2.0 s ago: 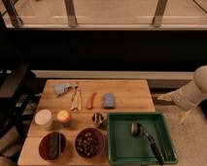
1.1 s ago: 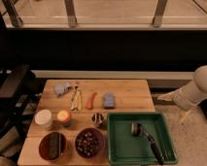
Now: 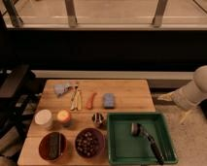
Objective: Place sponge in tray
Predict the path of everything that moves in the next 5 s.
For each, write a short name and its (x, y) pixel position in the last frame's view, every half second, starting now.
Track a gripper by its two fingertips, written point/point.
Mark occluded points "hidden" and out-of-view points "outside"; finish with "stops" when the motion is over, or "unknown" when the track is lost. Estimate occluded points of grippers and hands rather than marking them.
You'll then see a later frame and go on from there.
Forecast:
robot's right gripper: (179, 122)/(160, 99) (179, 122)/(160, 99) (164, 113)/(144, 95) (163, 113)/(143, 95) (153, 106)/(132, 92) (140, 99)/(118, 89) (131, 96)/(110, 89) (121, 98)/(101, 91) (121, 98)/(102, 91) (117, 96)/(97, 92) (118, 98)/(100, 93)

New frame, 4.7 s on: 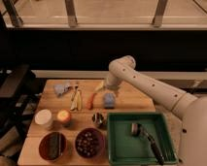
blue sponge: (109, 101) (109, 101) (109, 101) (109, 101) (107, 101) (104, 99) (105, 97) (110, 103) (115, 112) (116, 116) (118, 119)
robot's right gripper: (117, 96)/(97, 92) (119, 99)/(101, 94) (119, 102)/(101, 96) (114, 103)/(102, 99) (109, 101)/(107, 101) (109, 99)/(108, 99) (110, 95)/(109, 95) (114, 104)/(113, 103) (122, 117)/(121, 116) (122, 117)/(121, 117) (124, 121)/(123, 120)

